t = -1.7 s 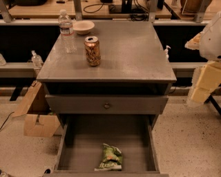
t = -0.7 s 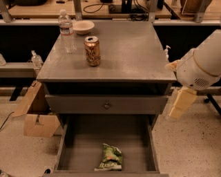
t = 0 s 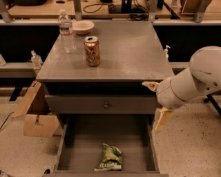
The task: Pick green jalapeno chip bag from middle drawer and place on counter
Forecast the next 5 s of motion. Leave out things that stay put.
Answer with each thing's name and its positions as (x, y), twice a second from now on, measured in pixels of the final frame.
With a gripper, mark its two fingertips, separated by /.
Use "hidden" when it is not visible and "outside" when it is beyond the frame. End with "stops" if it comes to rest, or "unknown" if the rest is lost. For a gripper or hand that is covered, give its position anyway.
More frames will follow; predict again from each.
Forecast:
robot gripper: (142, 84)/(156, 131) (141, 83)/(156, 131) (131, 98)/(151, 141) (118, 120)/(145, 157) (111, 132)/(141, 164) (106, 138)/(136, 166) (97, 142)/(126, 167) (92, 147)/(120, 166) (94, 158)/(117, 170) (97, 159)/(114, 169) (100, 160)/(110, 167)

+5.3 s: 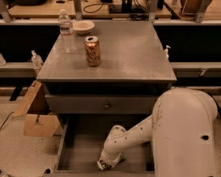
green jalapeno chip bag: (110, 159) (109, 155) (111, 148) (117, 142) (127, 135) (133, 129) (133, 122) (134, 94) (133, 67) (134, 48) (136, 30)
robot gripper: (102, 161)/(108, 167) (100, 157)/(107, 164) (102, 150)/(109, 158) (107, 144)/(115, 152) (115, 137)/(124, 146) (120, 130)/(130, 141) (120, 124)/(131, 135) (119, 95)/(131, 106) (118, 67)/(131, 79) (120, 48)/(131, 59) (124, 28)/(133, 40)

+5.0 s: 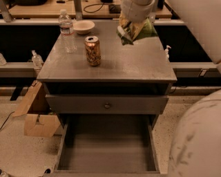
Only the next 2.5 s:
green jalapeno chip bag: (136, 30) (135, 22) (136, 22) (135, 23) (130, 33) (122, 47)
robot gripper: (124, 28)/(133, 40) (124, 17)/(131, 29) (126, 17)/(132, 29) (126, 18)/(131, 30) (121, 13)/(133, 34) (114, 6)/(137, 40)

